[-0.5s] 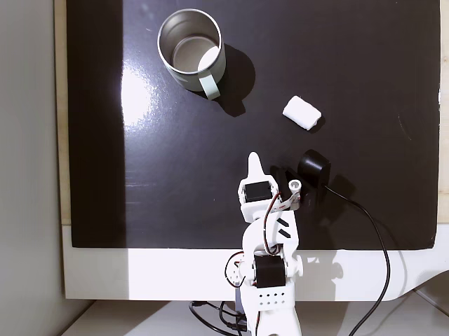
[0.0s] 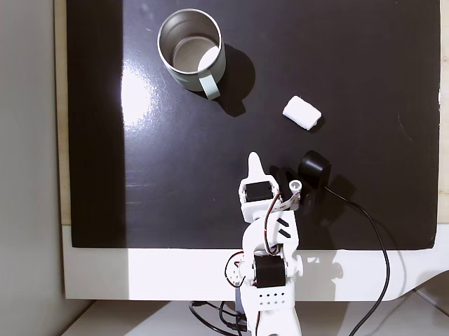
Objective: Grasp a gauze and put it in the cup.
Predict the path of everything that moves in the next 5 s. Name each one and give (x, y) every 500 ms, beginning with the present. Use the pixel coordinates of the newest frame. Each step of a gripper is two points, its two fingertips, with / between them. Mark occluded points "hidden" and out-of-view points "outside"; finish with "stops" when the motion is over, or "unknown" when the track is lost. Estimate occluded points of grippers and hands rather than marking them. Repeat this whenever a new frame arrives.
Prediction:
white gauze roll: (302, 113) (302, 113) (302, 113) (302, 113) (302, 113) (302, 113) (302, 113) (304, 115) (286, 118) (272, 118) hidden
gripper: (258, 154)/(258, 154) (263, 157)/(263, 157) (274, 143)/(275, 140) (296, 129)/(308, 109) (297, 129)/(309, 108) (301, 124)/(313, 104) (302, 122)/(310, 110) (304, 123)/(307, 119) (293, 120)/(296, 115) (267, 117)/(269, 111) (232, 76)/(233, 69)

